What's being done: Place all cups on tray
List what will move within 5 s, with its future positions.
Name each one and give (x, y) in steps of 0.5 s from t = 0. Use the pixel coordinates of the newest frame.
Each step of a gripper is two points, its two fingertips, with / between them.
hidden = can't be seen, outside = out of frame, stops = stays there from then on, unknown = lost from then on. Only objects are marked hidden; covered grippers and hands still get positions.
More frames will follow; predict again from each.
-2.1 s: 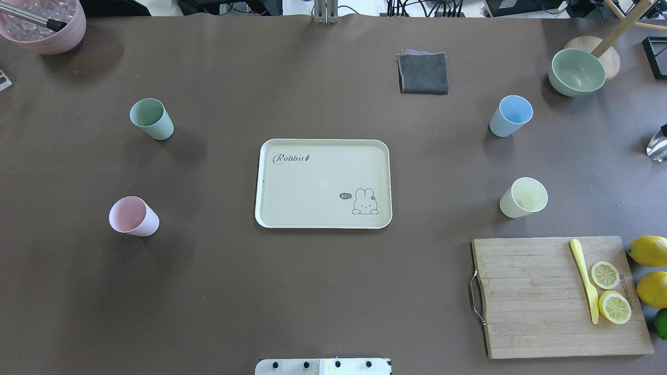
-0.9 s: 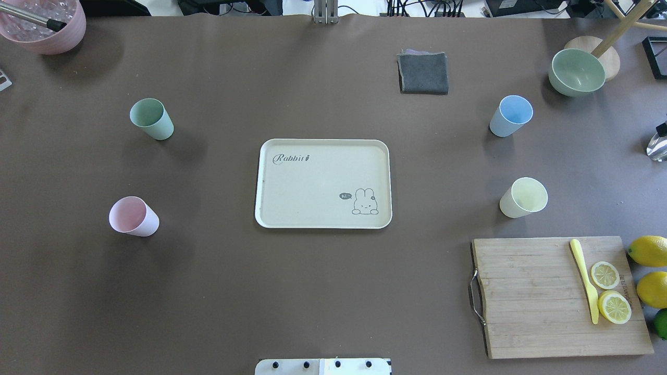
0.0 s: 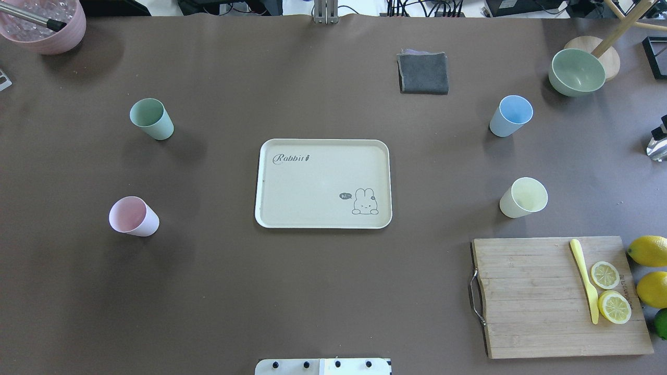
pale yellow cup: (523, 197) (523, 197) (523, 197) (523, 197) (523, 197) (491, 189) (447, 179) (404, 178) (382, 187) (373, 199) (373, 199)
pink cup: (133, 217) (133, 217) (133, 217) (133, 217) (133, 217) (133, 217) (133, 217) (135, 216) (160, 205) (219, 185) (270, 189)
robot's left gripper: outside outside outside outside/(26, 146) outside/(34, 147) (38, 171)/(78, 167) (77, 200)/(114, 198) (104, 217)/(132, 216) (136, 211)/(137, 211) (201, 187)/(202, 187) (257, 194)/(259, 194)
robot's right gripper: (656, 136)/outside (636, 139)/outside (578, 165)/(612, 159) (539, 191)/(573, 184) (530, 192)/(553, 188) (515, 183)/(516, 183) (460, 175)/(461, 175) (416, 177)/(417, 177) (397, 187)/(398, 187) (380, 189)/(390, 190) (399, 151)/(436, 156)

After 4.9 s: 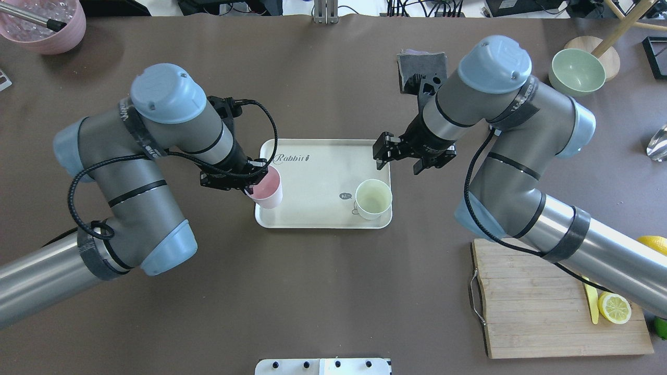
pink cup: (264, 187) (284, 192) (290, 191) stops
blue cup: hidden (511, 116) (511, 116) (511, 116) (511, 116) (495, 114) (444, 132) (392, 151) (356, 164) stops
green cup: hidden (152, 119) (152, 119) (152, 119) (152, 119) (152, 119) (152, 119) (152, 119) (152, 119) (152, 119) (178, 106)
robot's left gripper: (247, 191)/(249, 191) (269, 196)/(270, 196) (272, 192)/(281, 190) (250, 179)/(289, 172) (227, 155)/(266, 147) (170, 136)/(212, 133) (94, 122)/(137, 127) (91, 115)/(132, 119) (108, 109)/(144, 110) (126, 114)/(137, 114) (159, 105)/(160, 105)
robot's right gripper: (381, 166)/(415, 170) (465, 125)/(502, 127) (512, 113)/(548, 111) (522, 107)/(558, 106) (526, 113)/(543, 113) (513, 107)/(515, 107) (433, 116)/(434, 116) (380, 154)/(381, 154) (366, 163)/(372, 164) (355, 147)/(385, 153) (375, 115)/(417, 124)

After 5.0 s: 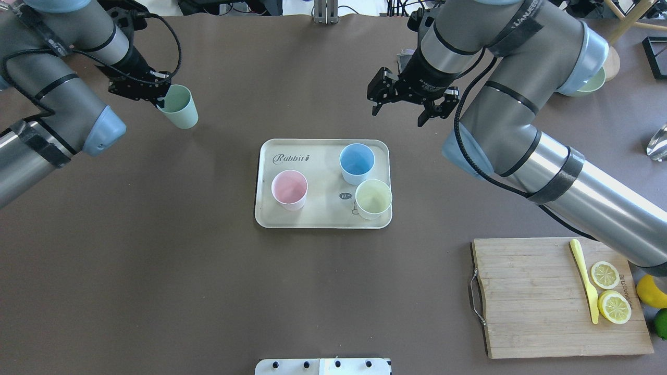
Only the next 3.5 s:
green cup: (178, 106) (221, 115) (264, 134) (289, 145) stops
robot's left gripper: (159, 105)/(160, 105) (219, 110)/(221, 110) (266, 137)/(267, 136) (252, 142)/(276, 136) (140, 113)/(183, 113) outside/(37, 102) outside outside
robot's right gripper: (375, 115)/(417, 124) (464, 92)/(505, 93) (525, 97)/(565, 95) (564, 104)/(604, 102) (602, 111)/(643, 108) (640, 113)/outside (666, 120)/outside outside

